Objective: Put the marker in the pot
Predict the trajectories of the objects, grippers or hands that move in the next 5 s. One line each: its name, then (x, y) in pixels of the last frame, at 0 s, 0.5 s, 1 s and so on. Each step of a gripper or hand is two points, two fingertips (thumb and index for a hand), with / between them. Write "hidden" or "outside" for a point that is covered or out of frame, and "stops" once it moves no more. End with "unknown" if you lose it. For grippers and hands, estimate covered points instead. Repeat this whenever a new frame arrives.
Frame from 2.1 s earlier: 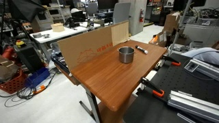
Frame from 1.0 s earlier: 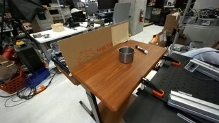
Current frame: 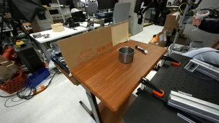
black and white marker: (141, 50) (141, 50) (141, 50) (141, 50) (141, 50) (141, 50) (141, 50) (141, 50) (140, 50) (135, 41) (128, 34)
operator's hand: (197, 15)/(193, 17) (191, 22)/(187, 24) (189, 27)/(186, 28) (189, 30)/(185, 32) (189, 33)/(185, 34) (188, 35)/(185, 36) (189, 34)/(185, 36) (189, 34)/(186, 35) (192, 27)/(189, 29) (198, 17)/(193, 19) (200, 15)/(196, 17)
gripper: (155, 23)/(140, 24) (143, 30)/(130, 31) (141, 38)/(130, 40) (142, 40)/(131, 42) (143, 43)/(132, 46) (142, 46)/(132, 48) (139, 47)/(133, 49) (138, 47)/(135, 48) (136, 47)/(134, 48) (132, 39)/(130, 39) (125, 29)/(122, 29)

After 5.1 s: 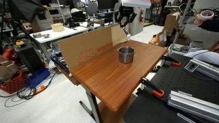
black and white marker: (126, 32) (127, 34) (127, 40) (127, 44) (127, 46) (126, 48) stops
operator's hand: (201, 15)/(196, 16) (202, 19)/(197, 20) (200, 22)/(196, 23) (200, 25)/(195, 26) (200, 28)/(195, 29) (199, 28)/(195, 29) (200, 25)/(196, 26) (204, 17)/(199, 18) (207, 9)/(202, 10) (208, 7)/(203, 8) (207, 12)/(202, 13)
gripper: (124, 28)/(120, 28) (125, 29)/(122, 29) (124, 32)/(121, 32) (125, 37)/(122, 37) (124, 38)/(121, 38) (125, 42)/(121, 43) (128, 42)/(119, 43) (133, 44)/(119, 46) (132, 41)/(117, 41) (132, 32)/(115, 31) (134, 26)/(117, 25)

